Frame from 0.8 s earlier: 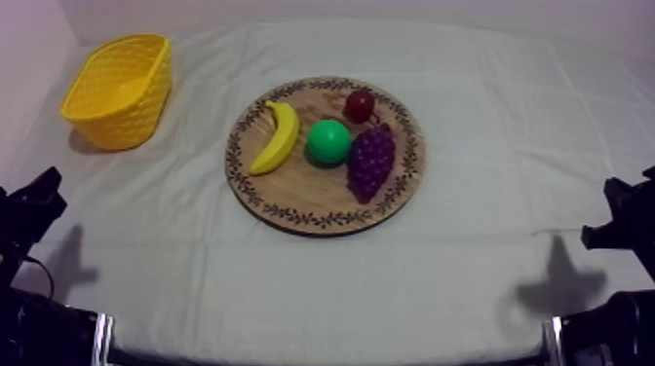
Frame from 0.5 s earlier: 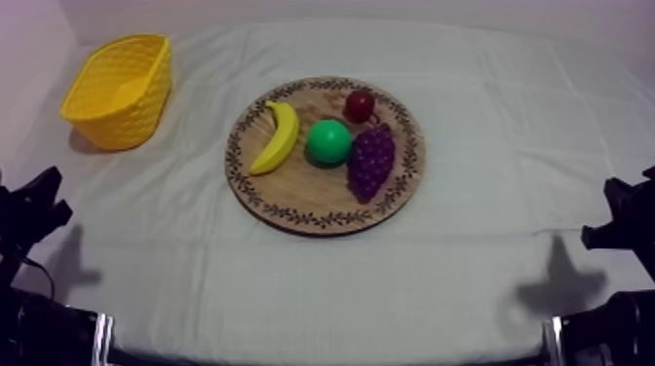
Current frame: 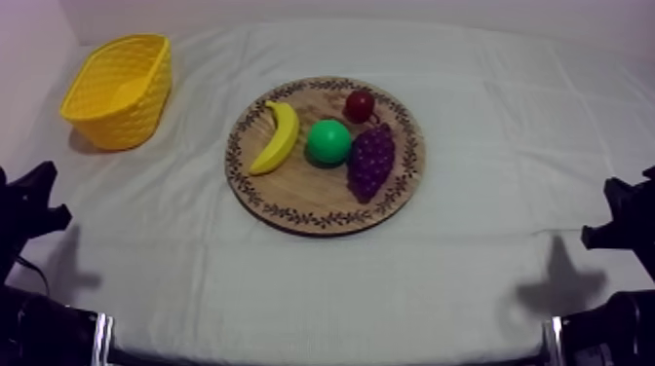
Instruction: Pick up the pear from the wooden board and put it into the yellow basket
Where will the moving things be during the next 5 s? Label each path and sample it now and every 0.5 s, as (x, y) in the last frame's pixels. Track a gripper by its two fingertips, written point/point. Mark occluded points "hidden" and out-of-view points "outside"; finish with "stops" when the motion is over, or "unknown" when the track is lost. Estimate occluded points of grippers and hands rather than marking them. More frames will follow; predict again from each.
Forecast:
round green pear: (329, 141) (329, 141) (329, 141) (329, 141) (329, 141) (329, 141) (329, 141) (329, 141) (327, 142) (324, 142) (281, 106)
robot's left gripper: (54, 170)/(54, 170) (12, 116)/(12, 116) (13, 15)/(13, 15) outside (189, 35)/(206, 35) (220, 60)/(278, 64) (272, 91)/(335, 104) (291, 111)/(355, 127) (298, 127)/(357, 143) (294, 135)/(349, 150) (300, 133)/(343, 144)

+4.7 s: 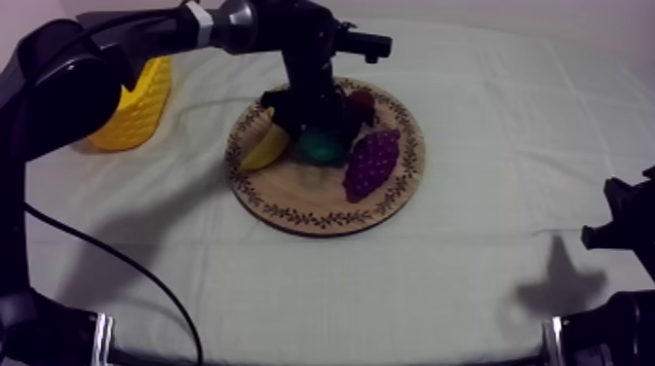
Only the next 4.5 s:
round green pear: (322, 141) (253, 83) (184, 24) (107, 27) (99, 66) (125, 97) (139, 88) stops
robot's left gripper: (298, 136)/(346, 149) (288, 109)/(334, 119) (193, 17)/(246, 14) (96, 31)/(140, 23) (83, 71)/(121, 65) (68, 73)/(118, 63) (22, 26)/(61, 13) outside/(1, 14) outside (1, 130)/(1, 130)

